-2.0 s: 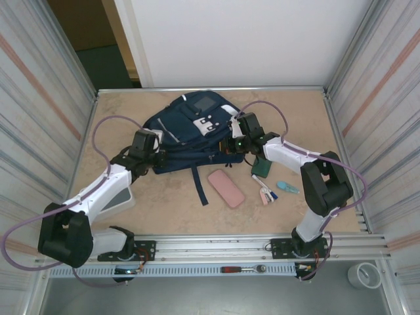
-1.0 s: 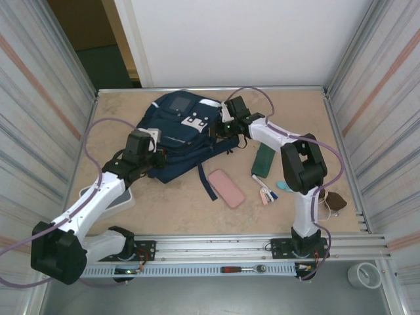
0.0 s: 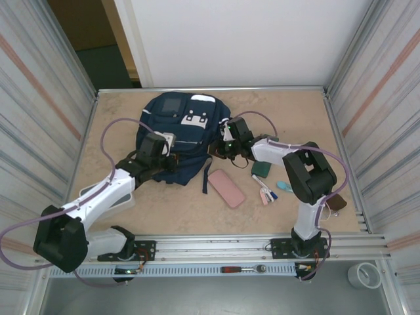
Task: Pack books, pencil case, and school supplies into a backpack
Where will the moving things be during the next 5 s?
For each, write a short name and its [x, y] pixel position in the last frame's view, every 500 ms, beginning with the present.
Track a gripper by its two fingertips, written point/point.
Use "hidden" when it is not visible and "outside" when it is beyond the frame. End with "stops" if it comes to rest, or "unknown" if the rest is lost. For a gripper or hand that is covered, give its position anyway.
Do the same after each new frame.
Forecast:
navy blue backpack: [182, 136] [185, 135] [180, 135] [174, 136] [172, 136] [173, 135] stops
left gripper: [178, 161]/[177, 165] [171, 162]/[170, 166] [178, 166]/[176, 170] [186, 165]/[185, 170] [187, 164]/[185, 168] [180, 163]/[178, 168] [175, 161]/[173, 165] [179, 159]/[178, 166] [190, 158]/[189, 168] [196, 161]/[194, 170] [194, 167]/[192, 171]
right gripper: [209, 146]/[209, 152] [215, 139]/[215, 144] [211, 130]/[212, 135] [207, 129]/[207, 138] [202, 146]/[202, 156] [211, 145]/[211, 149] [213, 139]/[214, 143] [215, 136]/[215, 140] [215, 136]/[215, 141] [215, 138]/[216, 143] [214, 143]/[215, 148]

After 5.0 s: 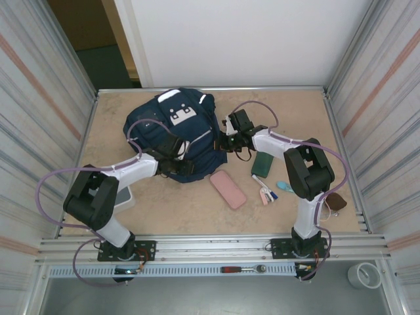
left gripper: [194, 167]/[192, 171] [189, 164]/[188, 168] [183, 161]/[181, 166] [177, 158]/[175, 163] [172, 155]/[170, 159] [172, 154]/[170, 159] [172, 154]/[170, 159] [174, 159]/[174, 171] [175, 164]/[173, 175] [175, 158]/[173, 170] [175, 156]/[172, 168]
right gripper: [214, 143]/[215, 148] [214, 143]/[215, 148] [215, 143]/[215, 148] [208, 146]/[210, 152] [197, 150]/[200, 159] [190, 144]/[196, 153] [186, 140]/[190, 144] [186, 136]/[190, 141] [188, 134]/[191, 138] stops

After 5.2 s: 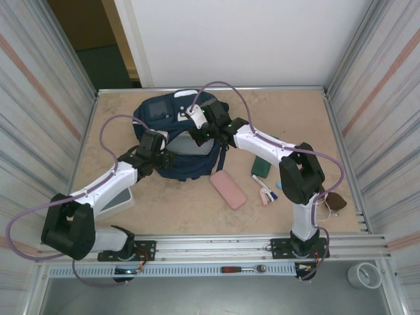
left gripper: [175, 156]/[172, 167] [172, 154]/[170, 165] [170, 153]/[168, 163] [168, 153]/[166, 161] [167, 154]/[165, 161] [165, 155]/[164, 160] [166, 155]/[166, 159] [168, 154]/[168, 159] [170, 154]/[170, 158] [175, 154]/[175, 159] [178, 155]/[178, 160]
right gripper: [190, 133]/[194, 137] [190, 133]/[194, 137] [190, 133]/[194, 137] [190, 132]/[194, 137] [191, 132]/[194, 137] [191, 132]/[194, 137] [191, 130]/[194, 134] [191, 127]/[193, 132] [190, 125]/[193, 129] [202, 133]/[204, 139] [212, 141]/[214, 147]

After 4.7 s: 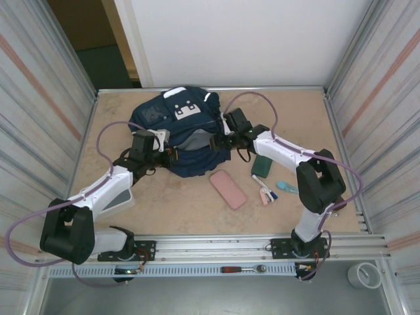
left gripper: [177, 154]/[177, 159] [178, 156]/[178, 160] [178, 157]/[178, 161] [178, 158]/[178, 162] [177, 159]/[177, 163] [177, 159]/[177, 163] [177, 159]/[177, 163] [167, 155]/[167, 160] [158, 150]/[159, 155] [158, 147]/[159, 152] [158, 146]/[159, 151]
right gripper: [210, 140]/[212, 146] [213, 142]/[215, 147] [214, 142]/[215, 147] [214, 142]/[215, 147] [215, 142]/[215, 147] [215, 143]/[216, 147] [216, 143]/[217, 148] [222, 141]/[222, 146] [222, 140]/[223, 148] [207, 143]/[211, 153] [193, 149]/[199, 158]

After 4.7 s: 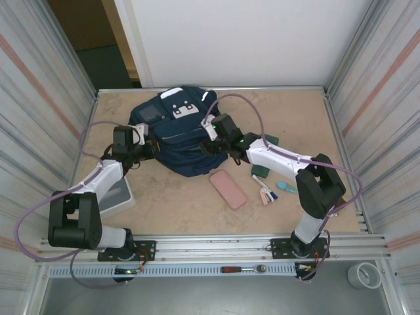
navy blue backpack: [180, 130] [180, 130] [180, 131] [180, 133] [181, 133] [185, 134] stops
left gripper: [158, 146]/[159, 151] [158, 146]/[159, 151] [158, 146]/[159, 151] [152, 146]/[154, 150] [147, 139]/[150, 148] [170, 138]/[170, 148] [174, 130]/[171, 141] [178, 122]/[173, 133] [165, 116]/[165, 121] stops
right gripper: [200, 145]/[205, 155] [189, 151]/[194, 160] [179, 156]/[186, 163] [184, 153]/[188, 157] [183, 148]/[187, 152] [185, 126]/[189, 131] [185, 124]/[190, 132] [186, 123]/[191, 133] [216, 177]/[222, 192] [214, 190]/[219, 204] [218, 186]/[224, 199]

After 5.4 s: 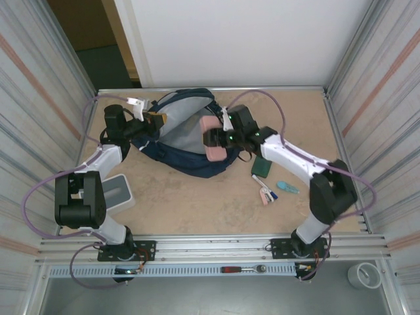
pink pencil case: [213, 138] [206, 129] [194, 127] [183, 128] [179, 129] stops
dark green case: [265, 156] [265, 156] [265, 156] [265, 156] [265, 156] [265, 156] [265, 156] [261, 148] [230, 132] [200, 123] [195, 124]
right gripper: [203, 133]/[205, 146] [199, 121]/[199, 132] [187, 119]/[185, 130] [182, 118]/[180, 129] [187, 122]/[184, 133] [230, 131]/[227, 144] [255, 142]/[251, 155] [251, 141]/[248, 152] [223, 126]/[220, 137] [194, 116]/[192, 125] [187, 116]/[184, 126]

